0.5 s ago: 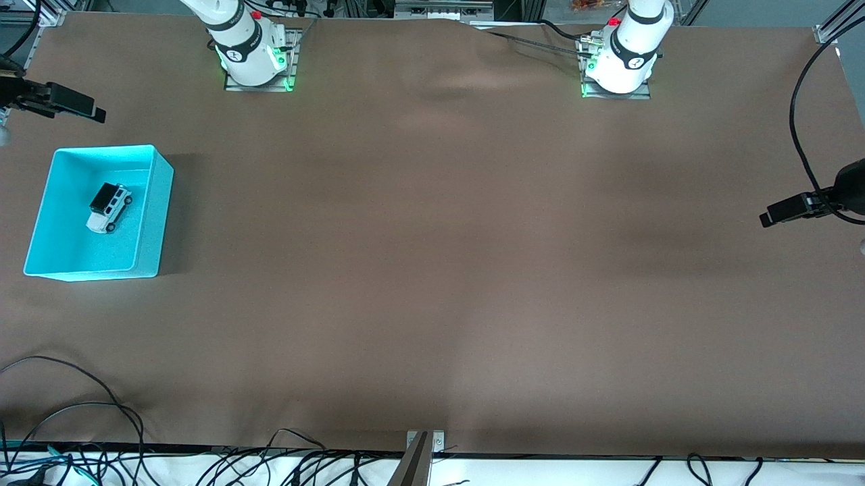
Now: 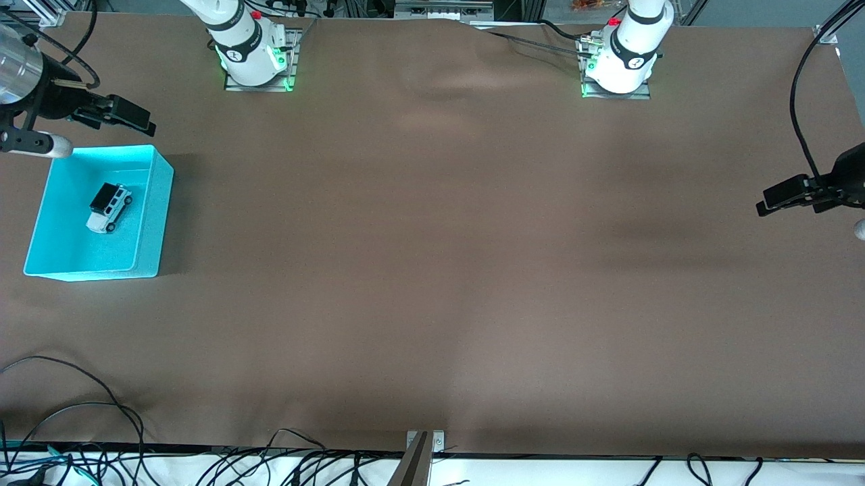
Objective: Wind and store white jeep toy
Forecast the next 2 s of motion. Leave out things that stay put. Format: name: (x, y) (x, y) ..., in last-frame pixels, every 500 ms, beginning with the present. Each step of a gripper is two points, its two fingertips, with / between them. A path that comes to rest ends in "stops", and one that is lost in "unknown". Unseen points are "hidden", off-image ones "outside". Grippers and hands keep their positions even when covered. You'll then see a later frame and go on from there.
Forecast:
robot's left gripper: (761, 210)/(812, 207) (769, 185)/(823, 183) (774, 185)/(828, 182) stops
robot's right gripper: (100, 125)/(150, 132) (102, 152)/(150, 160) (89, 149)/(138, 156) stops

